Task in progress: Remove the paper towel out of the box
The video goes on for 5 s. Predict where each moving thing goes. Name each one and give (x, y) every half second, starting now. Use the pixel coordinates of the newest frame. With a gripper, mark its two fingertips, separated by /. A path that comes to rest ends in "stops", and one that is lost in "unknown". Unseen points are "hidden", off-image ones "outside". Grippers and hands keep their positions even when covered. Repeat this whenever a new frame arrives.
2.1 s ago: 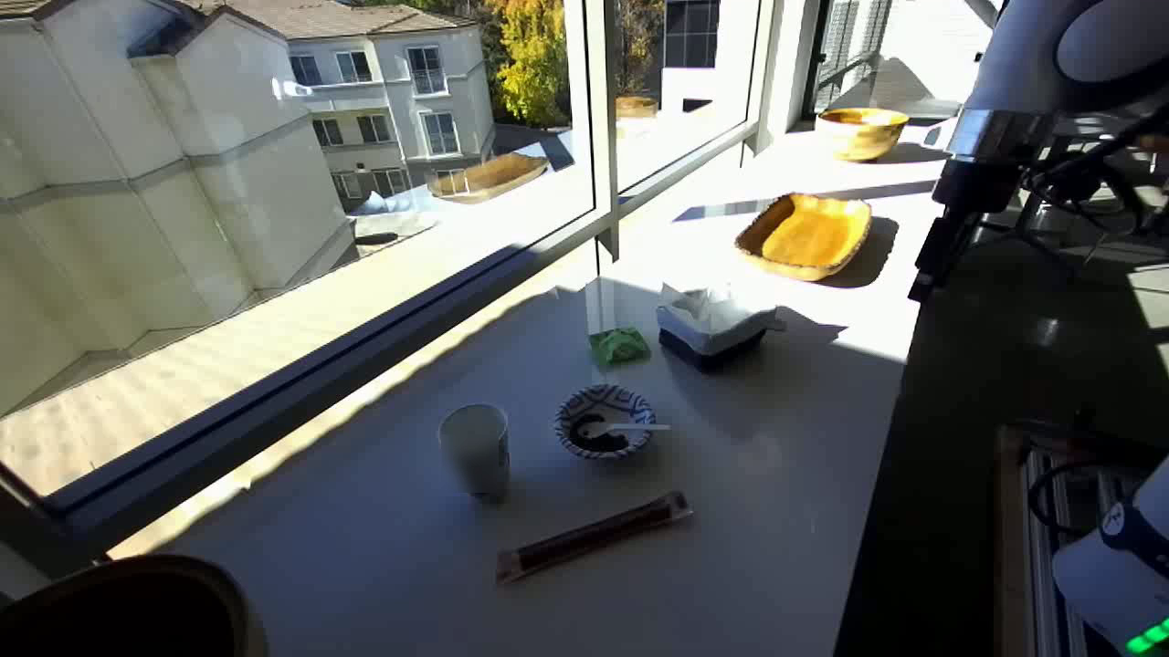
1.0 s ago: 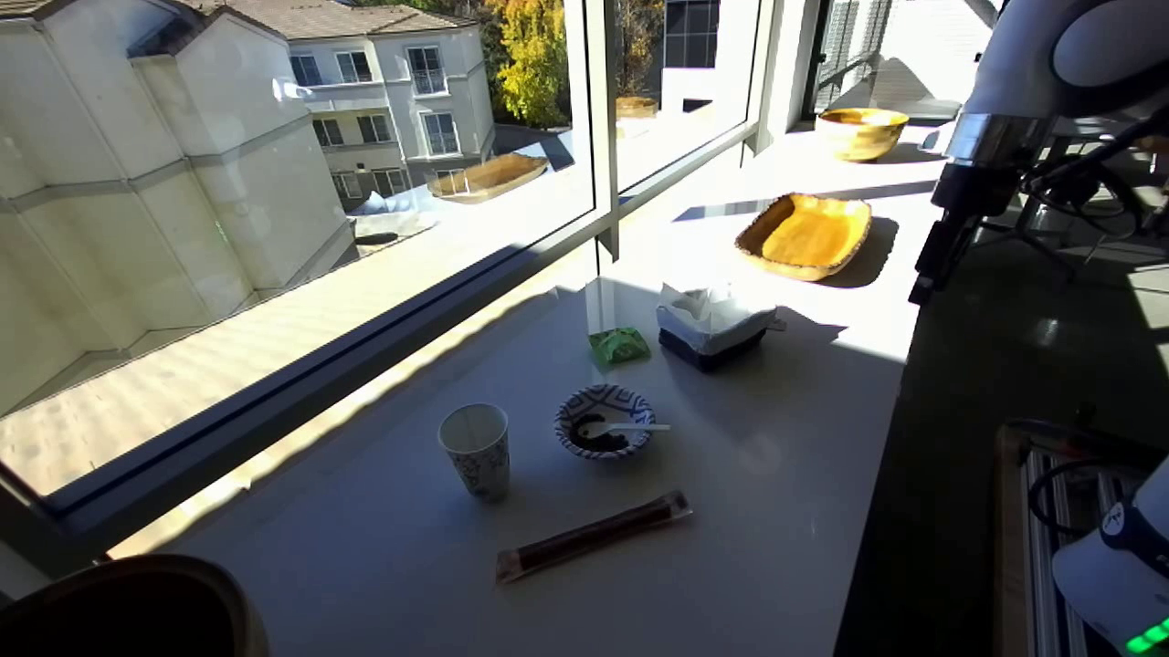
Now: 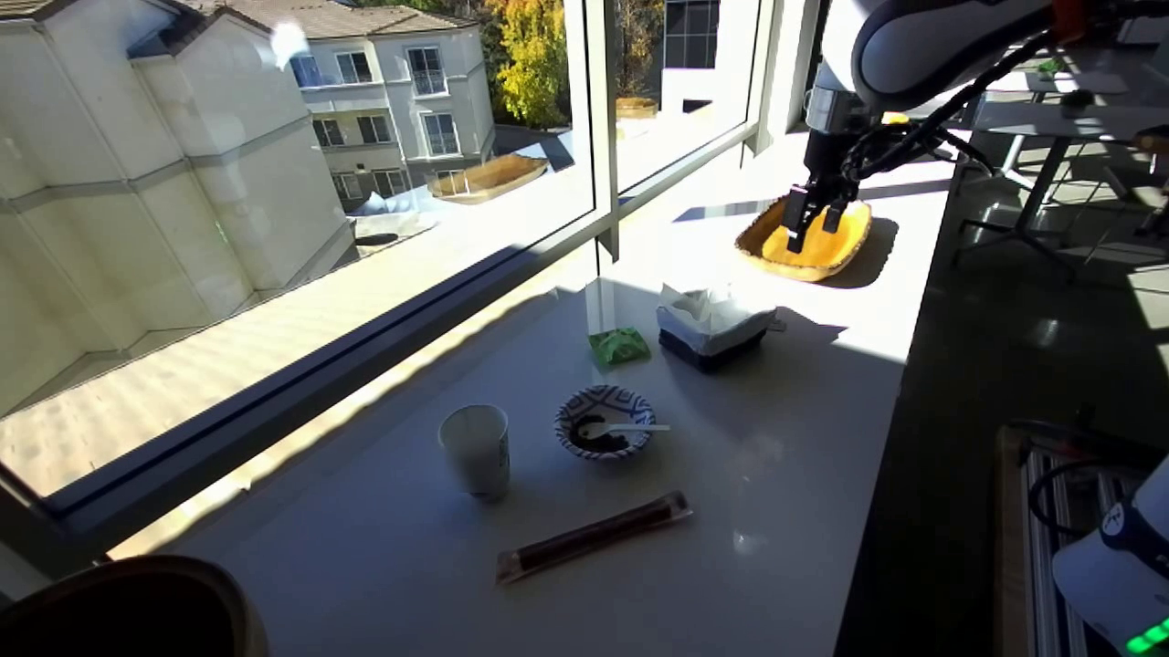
white paper towel: (707, 310) (707, 310) (707, 310) (707, 310) (707, 310) (704, 307) (692, 289) (680, 271) (669, 261) (653, 252) (590, 229)
gripper: (827, 231)/(795, 250) (767, 237)/(730, 255) (722, 263)/(686, 280) (694, 286)/(659, 304) (686, 307)/(670, 315) (674, 314)/(674, 314) (671, 283)/(671, 283) (654, 228)/(654, 228) (650, 222)/(650, 222) (642, 214)/(642, 214) (572, 174)/(572, 174)

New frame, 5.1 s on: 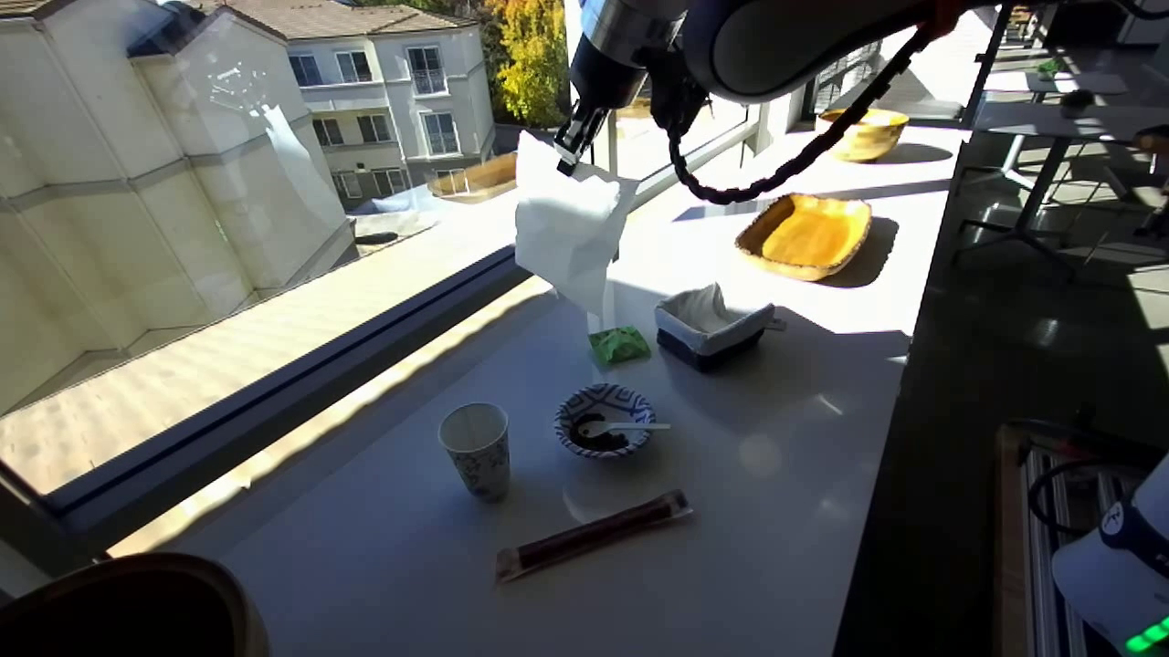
white paper towel: (572, 223) (606, 237) (639, 252) (618, 266) (588, 282) (564, 301) (552, 321) (541, 346) (528, 353) (516, 345) (513, 343)
gripper: (565, 170)/(565, 170) (599, 187)/(599, 188) (645, 192)/(644, 192) (611, 203)/(610, 204) (561, 239)/(561, 240) (537, 283)/(536, 283) (515, 326)/(515, 326) (489, 353)/(489, 353) (480, 362)/(471, 365) (503, 307)/(466, 320) (533, 291)/(489, 315)

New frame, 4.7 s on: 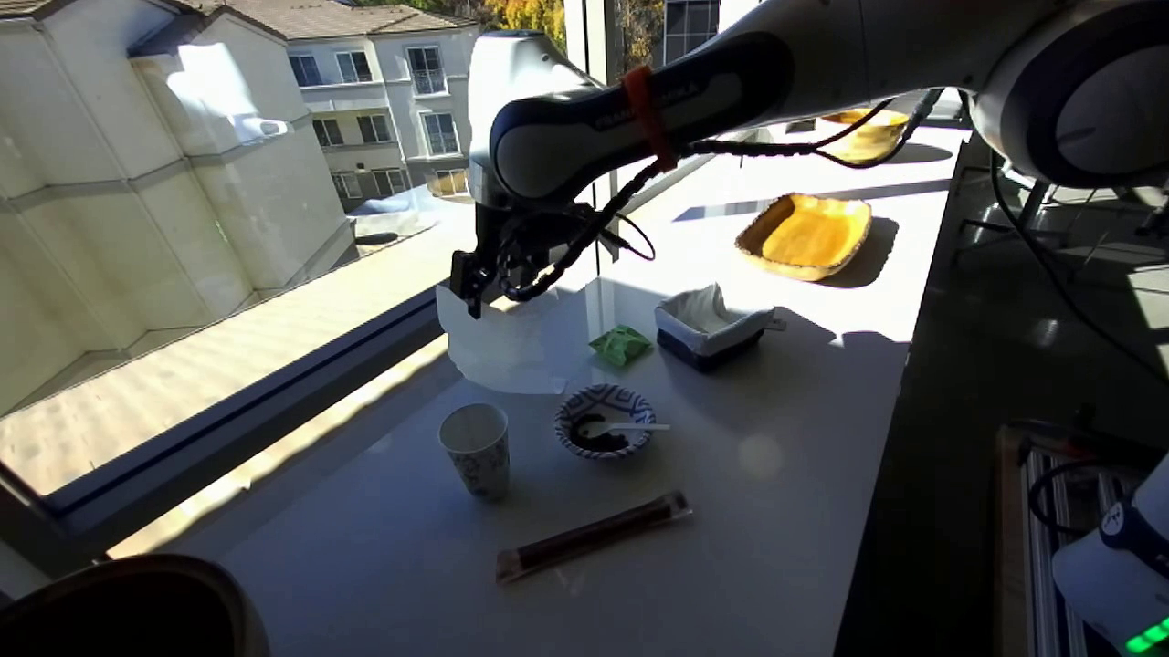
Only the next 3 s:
white paper towel: (510, 341) (515, 345) (519, 341) (504, 372) (500, 398) stops
gripper: (523, 294)/(477, 314) (537, 290)/(495, 315) (551, 269)/(513, 296) (592, 250)/(557, 281) (597, 237)/(561, 268) (558, 224)/(514, 242) (687, 210)/(657, 231)

